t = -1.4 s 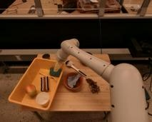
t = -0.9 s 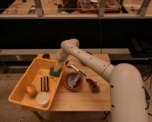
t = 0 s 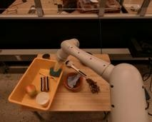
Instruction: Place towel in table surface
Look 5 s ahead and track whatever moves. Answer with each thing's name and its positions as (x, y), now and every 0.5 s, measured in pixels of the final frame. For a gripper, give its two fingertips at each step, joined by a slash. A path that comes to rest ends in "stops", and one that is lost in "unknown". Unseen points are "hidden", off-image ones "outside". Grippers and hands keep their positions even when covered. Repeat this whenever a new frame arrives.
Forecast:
robot's right gripper: (55, 70)/(55, 57) (55, 70)/(55, 57) (57, 69)/(56, 56) (64, 66)/(61, 51) (71, 69)/(68, 55) (71, 69)/(68, 55) (73, 74)/(69, 60) (76, 86)/(71, 73) (76, 86)/(71, 74) (76, 83)/(72, 73) (76, 86)/(72, 76)

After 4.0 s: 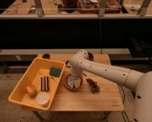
gray-blue towel: (74, 80) (74, 81) (74, 81) (74, 81) (73, 80) (71, 76) (70, 84) (73, 96) (77, 102) (79, 102) (81, 101)
robot's right gripper: (76, 86)/(71, 74) (76, 83)/(72, 73) (76, 86)/(72, 76) (75, 85)/(73, 78) (74, 82)/(74, 79) (71, 76)/(70, 73) (71, 82)/(70, 79) (75, 98)/(74, 95) (80, 104)/(79, 100) (81, 109)/(80, 95) (81, 105)/(80, 89)

